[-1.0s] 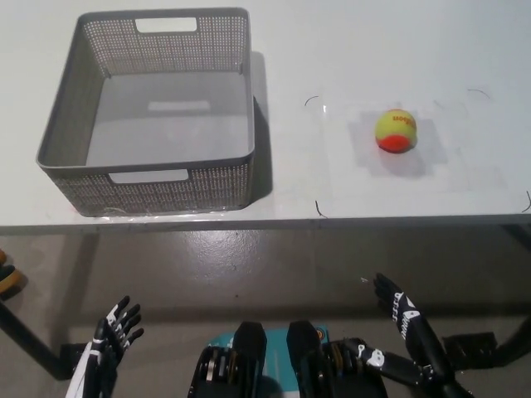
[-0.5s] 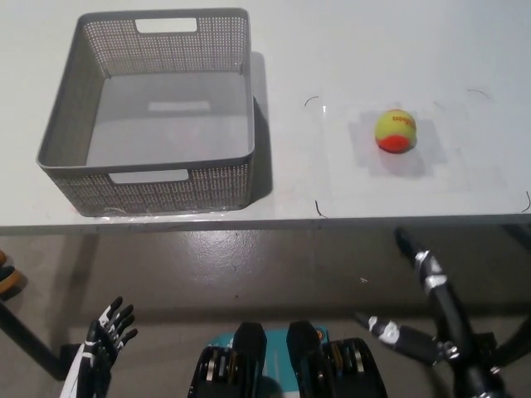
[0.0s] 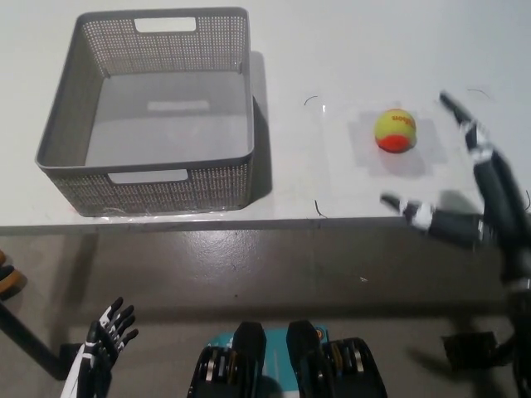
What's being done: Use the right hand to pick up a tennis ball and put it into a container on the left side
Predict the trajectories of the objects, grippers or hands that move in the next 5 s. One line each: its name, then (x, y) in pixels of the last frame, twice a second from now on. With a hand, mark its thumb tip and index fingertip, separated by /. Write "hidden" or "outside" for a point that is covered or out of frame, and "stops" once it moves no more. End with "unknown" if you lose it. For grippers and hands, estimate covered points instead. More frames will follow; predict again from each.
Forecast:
yellow and orange tennis ball: (397, 130) (397, 130) (397, 130) (397, 130) (397, 130) (397, 130) (397, 130) (399, 123) (393, 86) (369, 25) hidden
left robot hand: (95, 323)/(121, 299) (95, 322)/(123, 298) (95, 320)/(123, 296) (95, 318)/(122, 294) (95, 317)/(121, 293) (94, 314)/(121, 289) (93, 314)/(120, 289) (94, 311)/(121, 285) (95, 305)/(122, 280) (95, 304)/(123, 278) (97, 302)/(124, 277)
right robot hand: (382, 197)/(441, 95) (373, 85)/(428, 0) (362, 72)/(407, 10) (359, 93)/(397, 36) (358, 120)/(393, 70) (363, 135)/(397, 85) (365, 145)/(399, 96) (373, 140)/(403, 97) (370, 95)/(398, 70) (341, 27)/(373, 20) (262, 3)/(289, 0)

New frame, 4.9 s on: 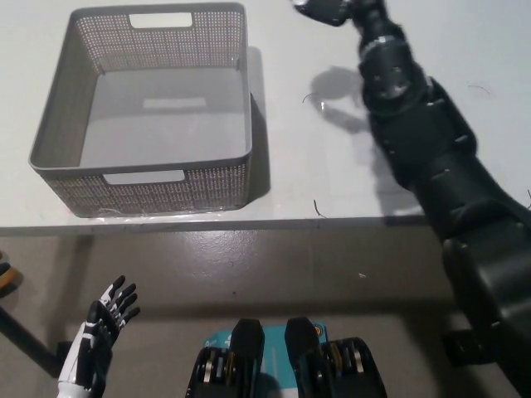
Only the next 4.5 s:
yellow and orange tennis ball: hidden (180, 0) (145, 42) (169, 89) (190, 110) (207, 99) (219, 100) (224, 103) stops
left robot hand: (96, 302)/(124, 277) (100, 301)/(127, 276) (102, 299)/(128, 274) (108, 303)/(133, 279) (111, 309)/(136, 284) (110, 318)/(134, 295) (106, 322)/(132, 298) (100, 318)/(127, 293) (95, 303)/(123, 278) (94, 293)/(122, 270)
right robot hand: (289, 0)/(318, 0) (158, 16)/(176, 0) (125, 66)/(136, 4) (134, 103)/(145, 31) (155, 103)/(174, 28) (218, 63)/(261, 0) (302, 112)/(358, 34) (351, 198)/(403, 110) (358, 259)/(401, 189) (361, 305)/(399, 242)

